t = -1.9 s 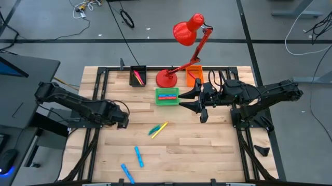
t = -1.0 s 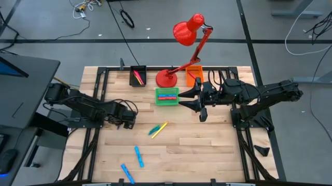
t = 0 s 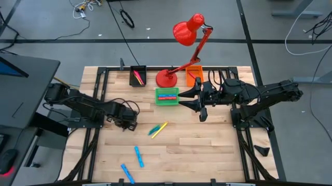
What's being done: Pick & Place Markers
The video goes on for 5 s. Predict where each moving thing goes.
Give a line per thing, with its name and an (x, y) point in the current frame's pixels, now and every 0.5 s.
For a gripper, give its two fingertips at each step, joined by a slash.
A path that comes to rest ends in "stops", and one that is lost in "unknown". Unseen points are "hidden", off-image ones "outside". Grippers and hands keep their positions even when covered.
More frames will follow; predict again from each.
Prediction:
purple marker: hidden hidden (145, 95) (146, 89) (151, 82) (163, 83) (173, 84) (175, 84) (175, 84) (184, 80) (195, 76)
robot's left gripper: (125, 127)/(126, 128) (135, 118)/(136, 118) (144, 104)/(145, 105) (148, 88)/(148, 89) (154, 86)/(154, 87) (163, 86)/(164, 87) (175, 86)/(175, 87) (176, 87)/(177, 88) (176, 86)/(177, 90) (165, 83)/(167, 89) (160, 82)/(162, 88)
robot's right gripper: (179, 102)/(178, 96) (178, 101)/(178, 95) (178, 100)/(178, 95) (178, 100)/(178, 95) (178, 99)/(178, 94) (174, 92)/(175, 86) (173, 92)/(174, 86) (173, 92)/(174, 87) (173, 91)/(173, 90) (181, 86)/(181, 85) (195, 79)/(195, 78)

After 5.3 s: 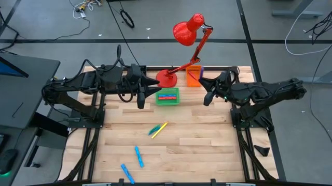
purple marker: (201, 74) (203, 82) (202, 91) (201, 96) (204, 102) hidden hidden hidden hidden hidden hidden
robot's right gripper: (199, 80)/(199, 79) (201, 87)/(201, 87) (201, 97)/(201, 97) (199, 102)/(199, 102) (205, 110)/(205, 110) (202, 103)/(202, 103) (197, 91)/(197, 91) (193, 83)/(194, 83) (195, 78)/(195, 78) (193, 81)/(196, 81) (191, 79)/(194, 78)

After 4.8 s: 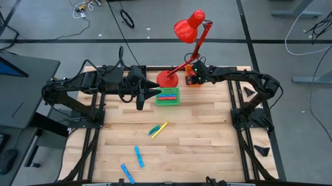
robot's left gripper: (160, 86)/(161, 91) (160, 86)/(161, 91) (160, 85)/(162, 91) (160, 85)/(162, 91) (159, 87)/(161, 92) (155, 97)/(157, 100) (151, 102)/(152, 103) (151, 104)/(154, 108) (153, 109)/(156, 114) (154, 115)/(158, 121) (154, 122)/(158, 127)
robot's right gripper: (192, 81)/(195, 80) (189, 78)/(192, 77) (184, 86)/(186, 84) (180, 99)/(180, 95) (183, 108)/(182, 104) (185, 106)/(184, 101) (185, 106)/(184, 102) (185, 108)/(184, 103) stops

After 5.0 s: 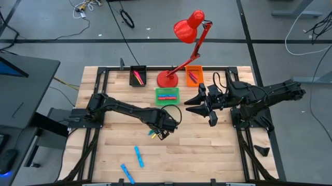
green marker: (154, 129) hidden hidden hidden (154, 129) (154, 129) (154, 129) hidden hidden hidden (158, 92)
robot's left gripper: (154, 122)/(158, 127) (149, 126)/(152, 131) (151, 125)/(155, 130) (151, 124)/(155, 129) (150, 121)/(153, 126) (150, 121)/(151, 126) (149, 125)/(149, 126) (151, 117)/(152, 118) (152, 104)/(153, 105) (155, 95)/(156, 96) (159, 92)/(159, 93)
robot's right gripper: (186, 109)/(184, 104) (186, 109)/(185, 104) (187, 109)/(185, 104) (186, 109)/(185, 104) (186, 109)/(185, 104) (186, 109)/(185, 104) (186, 107)/(185, 102) (187, 106)/(186, 101) (191, 107)/(189, 102) (191, 107)/(189, 101) (189, 101)/(188, 95)

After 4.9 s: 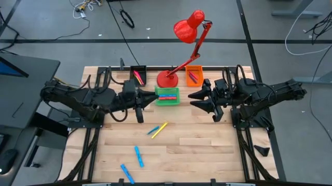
green marker: (157, 93) (165, 88) (174, 89) (179, 91) (179, 91) (179, 92) (182, 92) (189, 89) (195, 86) (200, 83) (204, 81)
robot's left gripper: (158, 94)/(159, 95) (165, 89)/(165, 90) (178, 92)/(178, 93) (180, 92)/(180, 94) (180, 92)/(180, 94) (180, 93)/(180, 94) (179, 94)/(180, 97) (171, 91)/(172, 97) stops
robot's right gripper: (190, 103)/(188, 97) (182, 100)/(182, 94) (177, 99)/(177, 92) (177, 100)/(177, 94) (174, 102)/(174, 97) (174, 102)/(174, 97) (175, 101)/(175, 101) (191, 88)/(191, 88) (200, 88)/(200, 87) (202, 89)/(203, 89) (201, 85)/(201, 85)

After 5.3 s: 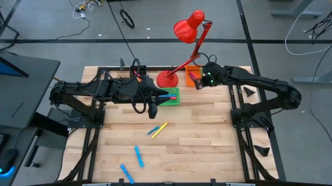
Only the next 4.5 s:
robot's right gripper: (201, 81)/(201, 81) (196, 77)/(197, 77) (198, 77)/(198, 76) (199, 79)/(199, 79) (196, 80)/(200, 79) (194, 77)/(198, 76) (193, 77)/(198, 75) (184, 95)/(188, 91) (179, 106)/(180, 100) (182, 101)/(182, 96)

